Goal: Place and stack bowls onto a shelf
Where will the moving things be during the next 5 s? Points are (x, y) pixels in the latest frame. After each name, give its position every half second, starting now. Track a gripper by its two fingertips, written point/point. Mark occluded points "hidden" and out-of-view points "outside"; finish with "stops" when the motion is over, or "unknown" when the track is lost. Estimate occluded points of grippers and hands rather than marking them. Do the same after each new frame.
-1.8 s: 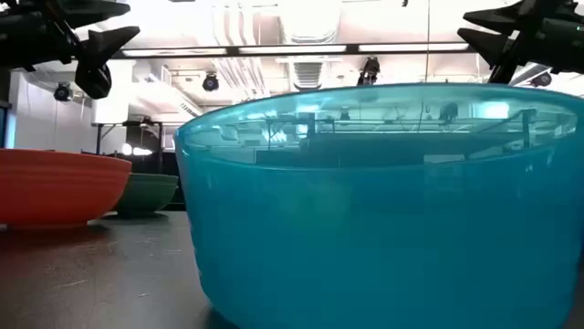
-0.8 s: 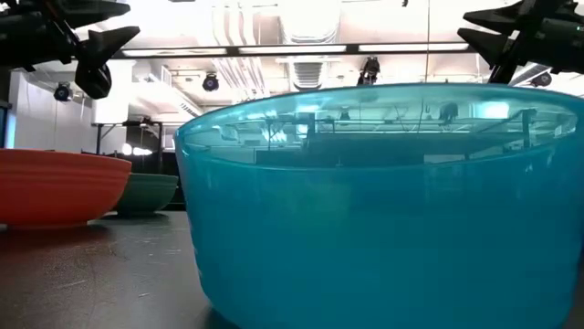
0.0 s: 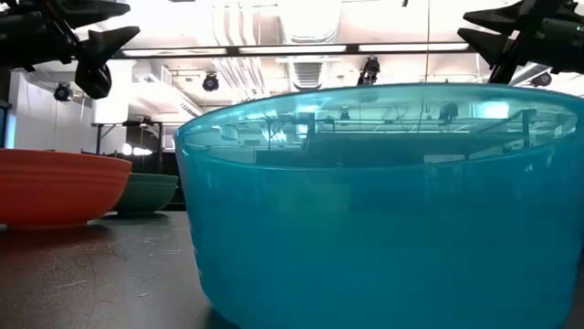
right gripper: (463, 16)/(457, 32) (463, 16)/(457, 32) (463, 15)/(458, 30) (464, 13)/(460, 29) (464, 14)/(459, 28) (457, 23)/(453, 37) (449, 75)/(453, 80) (460, 92)/(477, 96) (484, 104)/(509, 107) (518, 128)/(539, 126) (539, 166)/(554, 163)

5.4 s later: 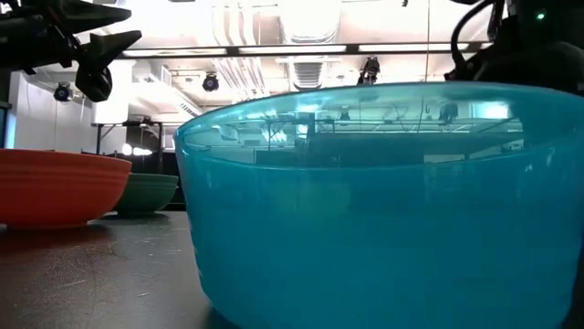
grey bowl: hidden hidden (485, 106) (456, 91) (449, 97) (456, 108) (457, 114) (456, 116) stops
right gripper: (558, 199)/(568, 196) (553, 186)/(560, 183) (478, 100)/(483, 97) (437, 82)/(442, 80) (427, 90)/(432, 89) (437, 104)/(441, 103) (437, 109)/(443, 109) (434, 111)/(444, 111) (431, 113)/(446, 113) (434, 107)/(448, 107) (439, 99)/(450, 98)

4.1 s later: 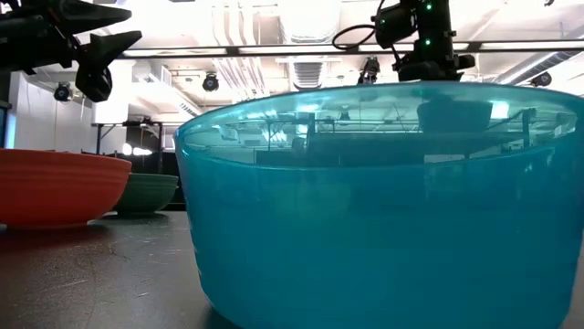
left gripper: (131, 14)/(141, 34) (131, 14)/(141, 34) (131, 14)/(141, 34) (131, 14)/(142, 34) (132, 15)/(142, 34) (133, 14)/(142, 33) (135, 16)/(144, 34) (146, 41)/(153, 60) (116, 92)/(113, 99) (37, 134)/(36, 136) (0, 167)/(13, 169)
right gripper: (431, 113)/(446, 113) (436, 105)/(449, 104) (440, 96)/(451, 96) (434, 84)/(442, 84) (387, 55)/(393, 60) (363, 37)/(369, 45) (357, 25)/(364, 34) (348, 29)/(355, 39) (350, 35)/(356, 44) stops

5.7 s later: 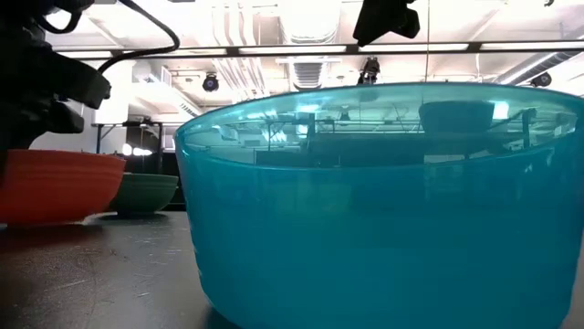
red bowl: (38, 186) (122, 71) hidden hidden hidden hidden hidden hidden hidden hidden hidden
left gripper: (0, 189)/(3, 183) (37, 50)/(45, 44) outside outside outside outside outside outside outside outside outside

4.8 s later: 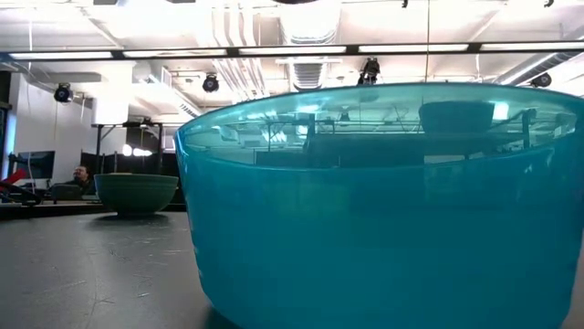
red bowl: hidden (354, 21) (387, 48) (422, 61) (436, 73) (446, 83) (449, 88) (451, 92) (453, 95) (455, 98) (457, 103)
right gripper: outside outside (385, 53)/(391, 50) (402, 62)/(407, 59) (415, 74)/(420, 72) (424, 84)/(429, 82) (426, 87)/(431, 85) (426, 88)/(432, 86) (429, 93)/(436, 91) (432, 98)/(440, 97) (433, 100)/(445, 99)

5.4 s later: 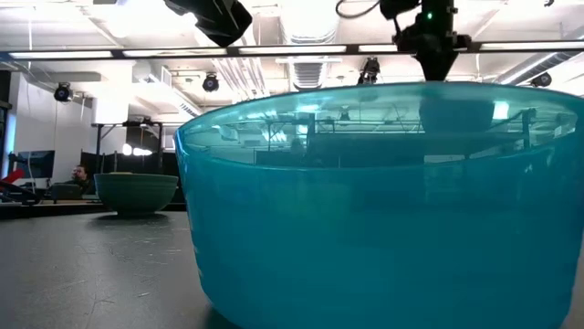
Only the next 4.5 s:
cream bowl: hidden hidden hidden hidden hidden (260, 129) (243, 17) hidden hidden hidden
left gripper: outside (224, 86)/(230, 83) (231, 141)/(246, 137) (237, 175)/(254, 170) (242, 175)/(254, 171) (236, 129)/(243, 125) (211, 15)/(218, 11) outside outside outside
right gripper: (430, 88)/(440, 87) (412, 63)/(422, 64) (403, 50)/(412, 52) (401, 48)/(411, 51) (402, 48)/(411, 51) (396, 43)/(403, 46) (369, 27)/(375, 23) outside outside outside

